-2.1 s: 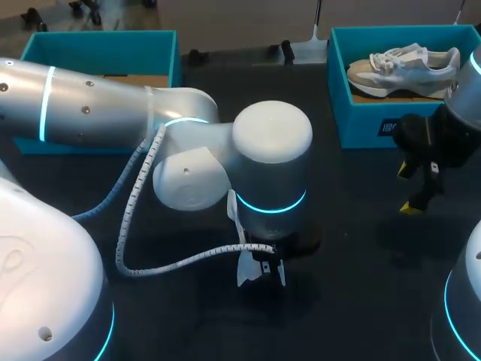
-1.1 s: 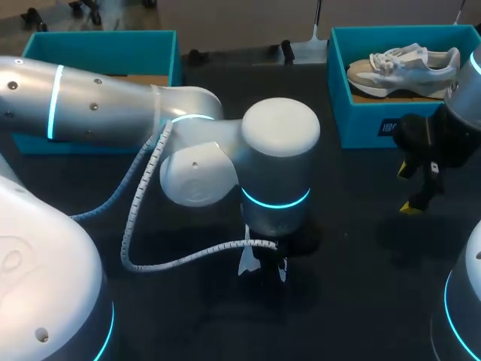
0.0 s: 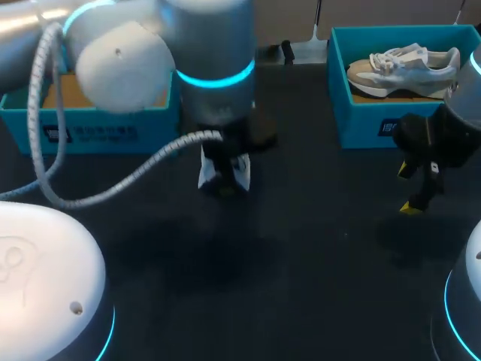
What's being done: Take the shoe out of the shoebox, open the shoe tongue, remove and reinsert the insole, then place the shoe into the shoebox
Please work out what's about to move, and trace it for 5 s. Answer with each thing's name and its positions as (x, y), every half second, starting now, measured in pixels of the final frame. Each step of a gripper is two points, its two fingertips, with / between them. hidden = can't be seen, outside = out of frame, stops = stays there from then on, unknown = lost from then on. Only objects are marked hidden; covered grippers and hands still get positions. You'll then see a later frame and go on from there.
white sneaker with black N logo: (225, 126) (216, 95) (221, 84) (194, 52) (152, 20) (128, 7) (109, 5) (105, 3) hidden (53, 2) (54, 3)
robot's left gripper: (225, 180)/(227, 189) (212, 142)/(215, 151) (214, 140)/(216, 150) (186, 100)/(189, 109) (149, 54)/(152, 63) (118, 6)/(121, 15) (102, 3)/(104, 11) outside/(102, 3) outside outside/(42, 3) outside/(37, 3)

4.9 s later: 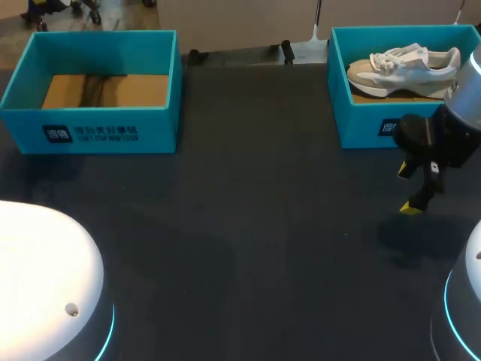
white sneaker with black N logo: (54, 2) (54, 4) (53, 6) (55, 10) (62, 16) (66, 24) (71, 42) (76, 51) (78, 52) (82, 63) (85, 71)
robot's left gripper: outside/(40, 0) (18, 11)/(15, 17) (4, 15)/outside (1, 30)/outside (2, 27)/outside (5, 32)/outside (13, 44)/(3, 44) (16, 49)/(7, 50) (18, 54)/(9, 55) (25, 66)/(16, 67) (25, 72)/(17, 74)

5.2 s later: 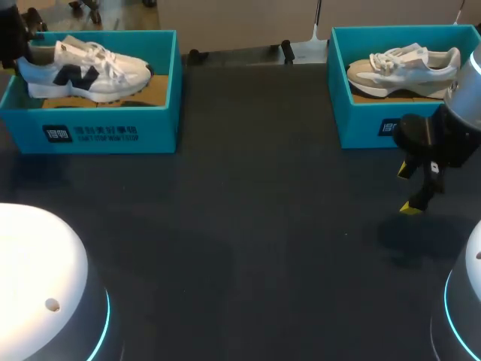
white sneaker with black N logo: (85, 72) (92, 88) (95, 93) (96, 96) (99, 101) (100, 104) stops
robot's left gripper: (27, 74)/(19, 75) (37, 88)/(28, 89) (39, 98)/(30, 99) (39, 105)/(31, 106) (45, 111)/(37, 113) (48, 117)/(40, 118) (50, 118)/(37, 120) (66, 109)/(31, 114) (59, 85)/(23, 93) (40, 71)/(1, 77) (29, 67)/outside

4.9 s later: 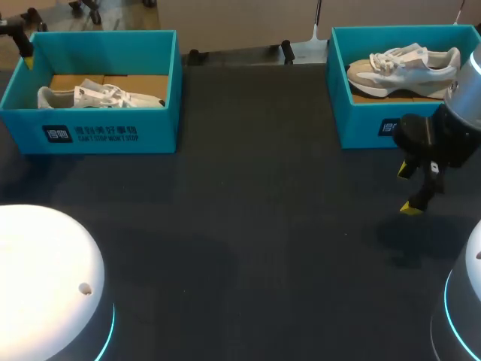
robot's right gripper: (405, 212)/(403, 180) (406, 187)/(412, 158) (411, 115)/(430, 95) (409, 111)/(429, 91) (415, 69)/(447, 56) (413, 60)/(448, 49) (428, 48)/(464, 42) (429, 46)/(465, 39) (435, 48)/(470, 41) (437, 49)/(470, 44) (443, 54)/(467, 51)

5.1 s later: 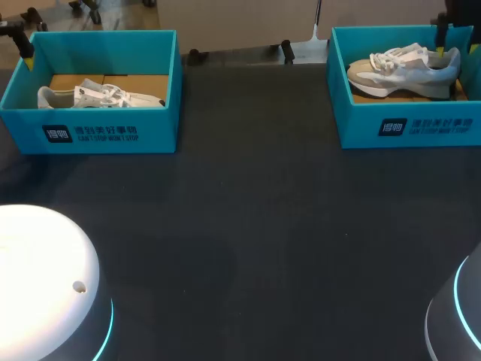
white sneaker with beige toe: (406, 73) (406, 73) (406, 73) (406, 73) (406, 73) (405, 74) (404, 75) (406, 66) (416, 45) (427, 25) (433, 11)
robot's right gripper: (442, 55)/(467, 53) (441, 61)/(465, 60) (441, 66)/(466, 65) (438, 69)/(462, 69) (440, 74)/(462, 73) (439, 80)/(458, 80) (448, 78)/(454, 78) (451, 69)/(458, 69) (465, 48)/(472, 48) outside outside

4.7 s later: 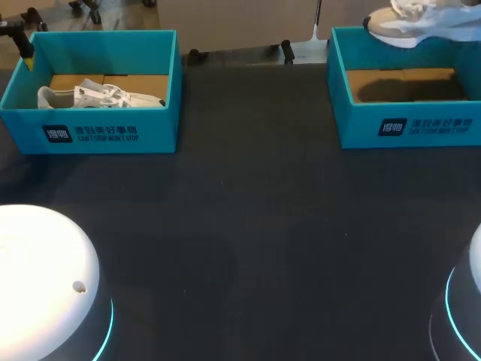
white sneaker with beige toe: (430, 17) (435, 7) (419, 14) (404, 37) (402, 47) (372, 103) (343, 132) (329, 159) (281, 190) (284, 190) (280, 201)
robot's right gripper: outside outside outside (473, 39)/outside (475, 43)/outside (442, 98)/(451, 97) (416, 130)/(425, 129) (402, 146)/(410, 145) (357, 179)/(366, 178) (361, 181)/(370, 180) (361, 181)/(370, 180)

